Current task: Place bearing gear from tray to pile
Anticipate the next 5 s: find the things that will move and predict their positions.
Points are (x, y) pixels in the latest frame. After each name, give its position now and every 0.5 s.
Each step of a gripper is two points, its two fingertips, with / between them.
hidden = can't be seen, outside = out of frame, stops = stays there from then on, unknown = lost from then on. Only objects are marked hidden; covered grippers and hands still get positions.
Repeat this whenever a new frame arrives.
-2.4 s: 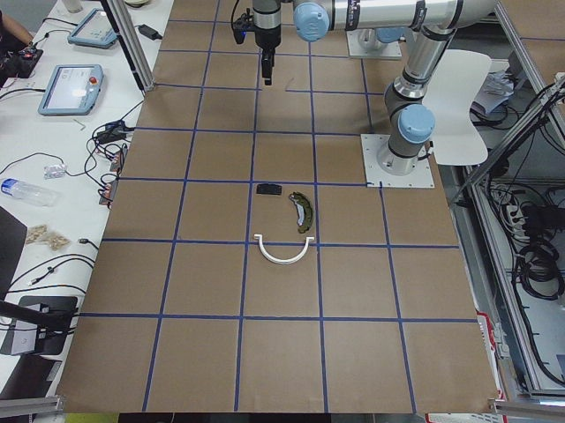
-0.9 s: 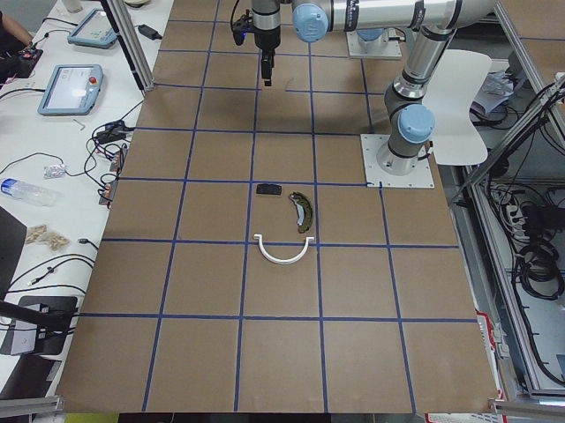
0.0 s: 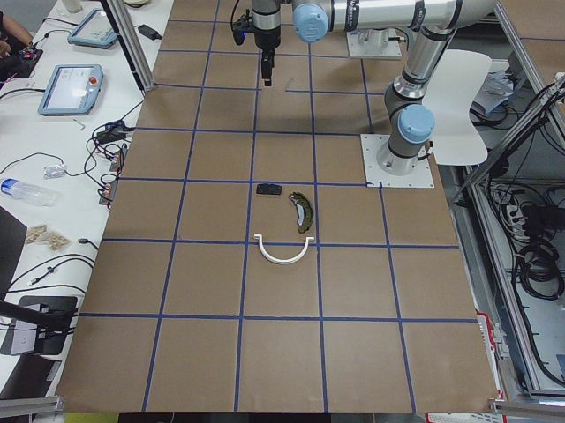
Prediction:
robot's right gripper: outside outside outside outside outside outside outside (262, 28)/(262, 25) (266, 74)/(267, 71) (275, 95)/(275, 91) (263, 71)/(263, 59)

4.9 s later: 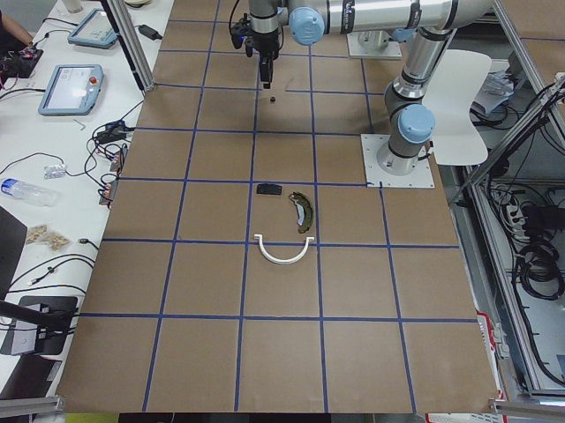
small black bearing gear: (273, 100) (273, 100) (273, 100) (273, 100) (273, 100) (273, 100) (273, 100) (264, 101) (256, 120) (249, 158) (254, 190)
robot's left gripper: (268, 89)/(270, 72) (263, 95)/(265, 78) (263, 95)/(266, 79) (269, 98)/(274, 83) (272, 104)/(277, 91) (273, 104)/(276, 95) (271, 105)/(274, 97) (268, 102)/(269, 98) (249, 111)/(251, 107) (241, 152)/(243, 147) (258, 200)/(259, 195)
robot's right gripper: (268, 86)/(268, 75) (254, 34)/(255, 22) (256, 1)/outside outside outside outside outside outside outside outside outside

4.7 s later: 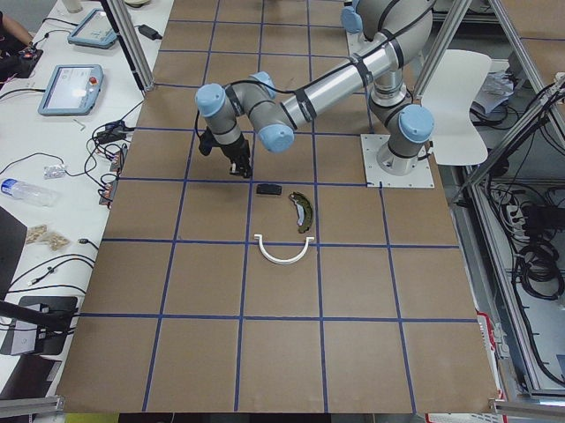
small black bearing gear: (246, 174) (260, 202) (264, 205) (268, 207) stops
small black bearing gear: hidden hidden hidden hidden (267, 78) hidden hidden hidden (274, 98) stops
robot's left gripper: (249, 178)/(250, 173) (261, 205)/(262, 200) (269, 206)/(270, 200) (270, 208)/(270, 202) (269, 210)/(270, 203) (261, 210)/(265, 188) (247, 173)/(251, 153) (242, 122)/(245, 104) (255, 93)/(258, 78) (269, 98)/(271, 83) (273, 101)/(275, 87)
robot's right gripper: outside outside (255, 6)/(255, 3) (259, 50)/(259, 46) (274, 87)/(274, 83) (273, 93)/(274, 87) (244, 53)/(247, 41) (235, 21)/(239, 9) (241, 5)/outside outside outside

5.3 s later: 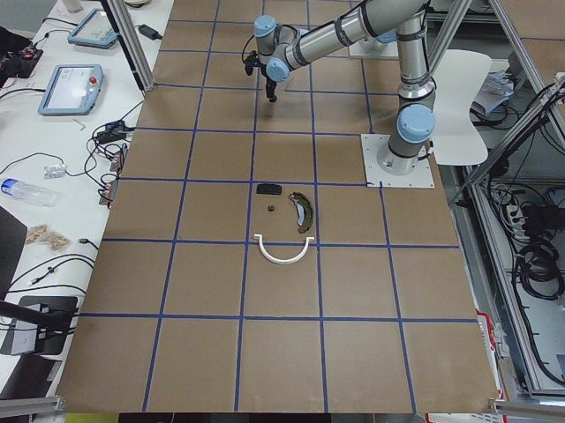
small black bearing gear: (274, 98) (272, 98) (270, 97) (262, 96) (244, 103) (247, 139) (249, 174) (255, 197) (263, 210) (268, 212) (273, 213)
robot's left gripper: (273, 102)/(275, 88) (273, 105)/(274, 93) (272, 103)/(273, 97) (263, 98)/(263, 94) (238, 101)/(239, 97) (233, 143)/(233, 138) (248, 183)/(249, 177) (256, 207)/(257, 201) (263, 212)/(263, 207) (267, 213)/(268, 207) (271, 214)/(272, 209)

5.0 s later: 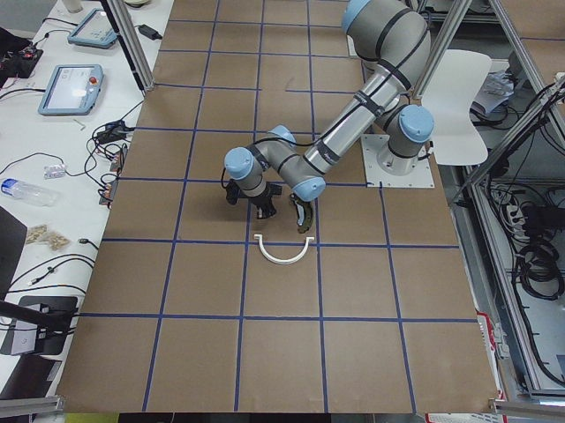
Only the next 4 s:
robot's left gripper: (271, 214)/(272, 209) (273, 216)/(274, 210) (273, 218)/(274, 209) (264, 216)/(268, 193) (248, 173)/(251, 150) (245, 121)/(250, 100) (256, 79)/(261, 62) (266, 74)/(272, 57) (268, 78)/(273, 61)

